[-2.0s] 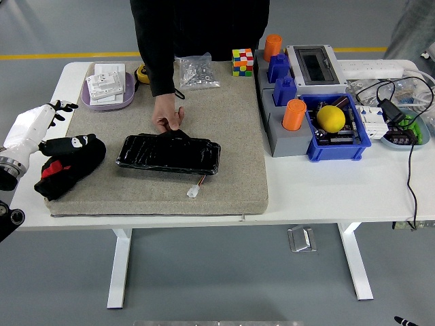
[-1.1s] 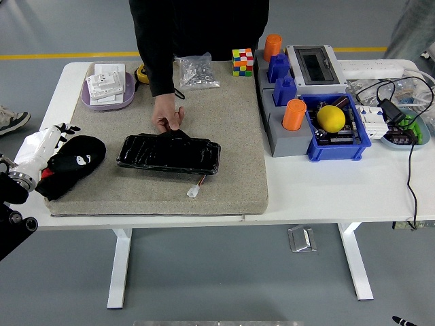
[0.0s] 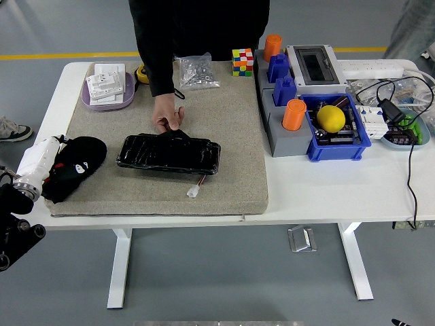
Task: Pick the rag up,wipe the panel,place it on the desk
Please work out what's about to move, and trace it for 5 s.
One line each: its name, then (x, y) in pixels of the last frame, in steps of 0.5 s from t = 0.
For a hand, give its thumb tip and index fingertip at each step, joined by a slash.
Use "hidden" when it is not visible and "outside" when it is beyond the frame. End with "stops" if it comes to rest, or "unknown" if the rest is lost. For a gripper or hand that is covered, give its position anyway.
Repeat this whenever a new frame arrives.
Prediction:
black rag with red patch: (73, 168) (73, 168) (72, 164) (77, 151) (97, 140) (121, 141) (143, 145) (167, 151) (187, 157) (192, 157) (180, 153)
left robot hand: (95, 166)/(71, 142) (94, 163)/(71, 141) (91, 157)/(70, 137) (96, 144)/(76, 123) (115, 135)/(97, 111) (140, 137)/(124, 112) (162, 143)/(149, 115) (186, 152)/(174, 124) (208, 159)/(199, 130) (212, 160)/(204, 130) (200, 154)/(190, 125)
right robot hand: (391, 320)/(413, 325) (392, 320)/(413, 325) (392, 319)/(413, 325) (393, 319)/(414, 325) (394, 320)/(416, 325) (396, 319)/(417, 325) (397, 318)/(418, 325) stops

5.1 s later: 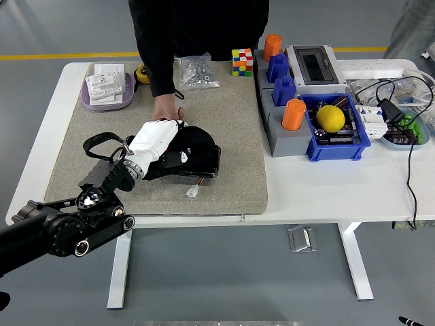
black rag with red patch: (177, 152) (154, 146) (131, 141) (116, 139) (131, 141) (156, 146) (184, 154) (201, 161) (188, 154) (163, 147) (136, 142)
left robot hand: (197, 153)/(187, 124) (173, 146)/(160, 119) (150, 140)/(137, 113) (134, 137)/(120, 111) (150, 140)/(137, 113) (175, 146)/(163, 118) (204, 156)/(195, 127) (221, 165)/(214, 135) (208, 158)/(199, 128) (182, 149)/(172, 120) (155, 141)/(143, 115)

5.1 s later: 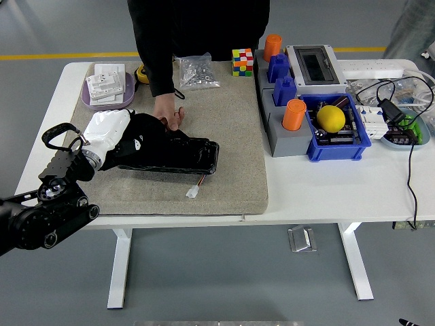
black rag with red patch: (130, 141) (115, 138) (131, 141) (160, 146) (183, 153) (198, 158) (191, 154) (162, 143) (128, 138) (107, 141) (86, 141)
left robot hand: (150, 140)/(137, 113) (133, 134)/(120, 108) (150, 139)/(137, 111) (179, 147)/(169, 118) (203, 156)/(194, 126) (219, 162)/(212, 132) (211, 157)/(204, 128) (181, 143)/(172, 115) (147, 136)/(134, 109) (125, 137)/(111, 112) (104, 137)/(88, 112)

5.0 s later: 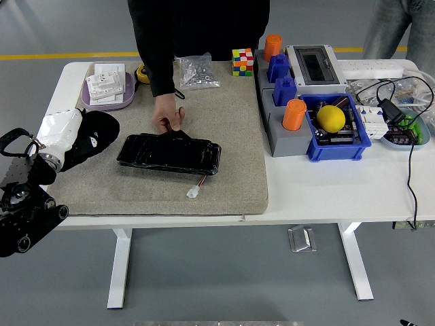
black rag with red patch: (86, 141) (78, 147) (75, 159) (75, 163) stops
left robot hand: (104, 137)/(88, 112) (96, 142)/(78, 118) (93, 153)/(75, 131) (94, 157)/(74, 134) (104, 153)/(79, 133) (97, 132)/(73, 120) (85, 98)/(63, 88) (75, 65)/(54, 51) (65, 43)/(46, 29) (55, 29)/(36, 16) (45, 24)/(26, 12)

